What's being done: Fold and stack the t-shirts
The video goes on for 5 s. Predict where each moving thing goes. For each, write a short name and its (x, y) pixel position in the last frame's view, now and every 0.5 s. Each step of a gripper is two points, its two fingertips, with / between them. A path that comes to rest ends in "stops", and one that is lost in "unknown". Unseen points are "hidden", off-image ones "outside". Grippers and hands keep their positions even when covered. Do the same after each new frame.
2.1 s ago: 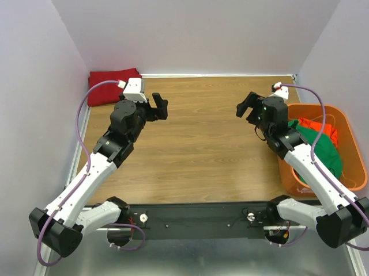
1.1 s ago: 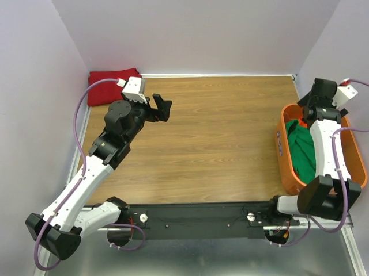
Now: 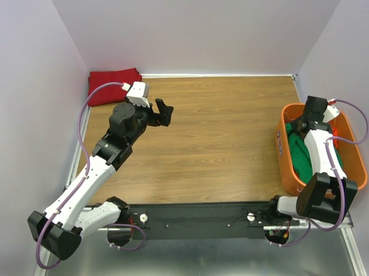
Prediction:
green t-shirt: (314, 152) (312, 151) (311, 150) (311, 150) (311, 150) (311, 149) (315, 130) (314, 87) (272, 77) (213, 109) (190, 121)
robot's left gripper: (154, 104)/(173, 107) (154, 104)/(173, 107) (154, 104)/(173, 108) (154, 104)/(172, 107) (154, 105)/(172, 108) (154, 105)/(172, 108) (153, 105)/(172, 108) (152, 105)/(171, 108) (151, 104)/(169, 107) (148, 104)/(166, 105) (158, 127)/(168, 126)
robot's right gripper: (296, 126)/(298, 129) (308, 105)/(308, 105) (345, 39)/(345, 39) (301, 91)/(307, 99) (295, 118)/(308, 131) (297, 125)/(301, 129) (325, 87)/(325, 87) outside outside (173, 67)/(183, 69) (208, 104)/(224, 107)

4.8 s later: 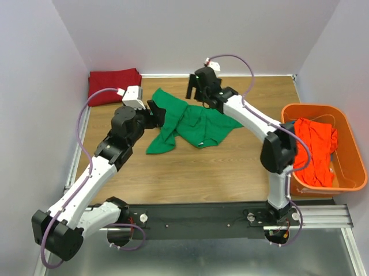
green t-shirt: (190, 121) (190, 121) (190, 121) (190, 121) (194, 122) (203, 125) (203, 125) (203, 125) (203, 125) (193, 116) (186, 92)
robot's left gripper: (152, 110)/(165, 110) (163, 138)/(172, 136) (168, 129)/(176, 127) (171, 129)/(173, 129) (154, 117)/(154, 117) (174, 108)/(181, 107) (188, 103)/(196, 103) (193, 104)/(199, 104) (192, 107)/(192, 107) (135, 77)/(135, 77) (118, 54)/(118, 54)
robot's right gripper: (190, 93)/(207, 95) (209, 138)/(221, 140) (200, 138)/(211, 140) (200, 137)/(205, 138) (211, 133)/(211, 133) (223, 136)/(223, 136) (224, 140)/(224, 140) (224, 140)/(224, 140) (224, 139)/(224, 139) (234, 107)/(234, 107) (255, 50)/(255, 50)

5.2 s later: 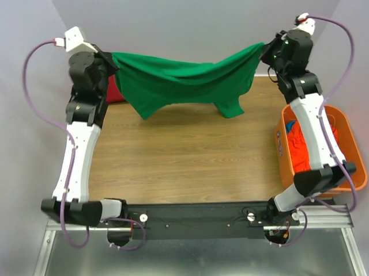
green t-shirt: (186, 82) (186, 102) (188, 133) (188, 121) (188, 121) (188, 121) (188, 121) (188, 121) (187, 120) stops
robot's left gripper: (108, 53)/(108, 53) (80, 54)/(80, 54) (124, 69)/(124, 69) (116, 78)/(123, 74) (122, 140)/(126, 137) (137, 161)/(140, 157) (135, 164)/(139, 161) (137, 164)/(139, 163) (135, 155)/(135, 155) (124, 142)/(124, 142) (124, 140)/(124, 140)
robot's right gripper: (264, 47)/(264, 47) (295, 49)/(295, 49) (246, 80)/(246, 80) (246, 89)/(259, 97) (244, 130)/(257, 137) (245, 130)/(257, 138) (245, 132)/(257, 140) (245, 133)/(257, 140) (244, 137)/(255, 144) (240, 135)/(250, 141) (236, 136)/(246, 142)

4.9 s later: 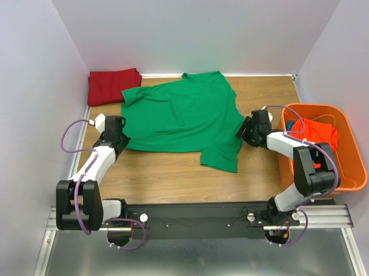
green t-shirt: (186, 118) (186, 118) (186, 118) (186, 118) (186, 118) (186, 118) (183, 107) (186, 101) (180, 107) (181, 86) (188, 76)
robot's left gripper: (123, 140)/(123, 140) (124, 140)/(124, 140) (123, 147)/(126, 144) (122, 156)/(126, 152) (120, 152)/(123, 148) (122, 149)/(122, 149) (111, 109)/(111, 109) (76, 75)/(76, 75) (91, 46)/(91, 46) outside (116, 67)/(116, 67)
robot's right gripper: (237, 135)/(247, 141) (235, 140)/(241, 144) (237, 142)/(237, 142) (237, 140)/(237, 140) (237, 140)/(237, 140) (237, 141)/(237, 141) (243, 112)/(243, 112) (273, 64)/(273, 64) (260, 46)/(260, 46) (262, 7)/(262, 7) (248, 93)/(248, 93)

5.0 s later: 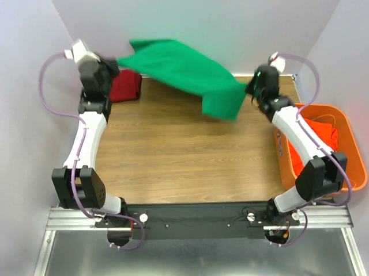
green t-shirt: (187, 73) (189, 110) (190, 113) (191, 118) (192, 118) (192, 115) (193, 113) stops
robot's left gripper: (113, 58)/(113, 58) (126, 126)/(126, 126) (124, 139)/(124, 139) (123, 143)/(123, 143) (128, 133)/(128, 133) (132, 120)/(132, 120) (132, 119)/(132, 119) (131, 114)/(131, 114) (132, 116)/(132, 116) (130, 111)/(132, 108) (131, 110)/(133, 108)
robot's right gripper: (249, 86)/(249, 86) (245, 142)/(245, 142) (247, 141)/(247, 141) (250, 145)/(250, 145) (250, 145)/(250, 145) (245, 136)/(245, 136) (249, 129)/(249, 129) (249, 125)/(249, 125) (246, 119)/(251, 122) (243, 125)/(253, 132) (237, 148)/(245, 153)

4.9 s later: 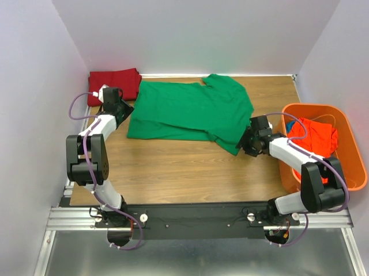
robot's right gripper: (237, 146)/(246, 151) (233, 151)/(239, 155) (232, 129)/(232, 129) (231, 108)/(231, 108) (235, 99)/(235, 99) (232, 99)/(238, 104) (223, 117)/(230, 123) (220, 119)/(227, 124) (222, 121)/(223, 122) (217, 111)/(217, 111) (209, 98)/(215, 103)

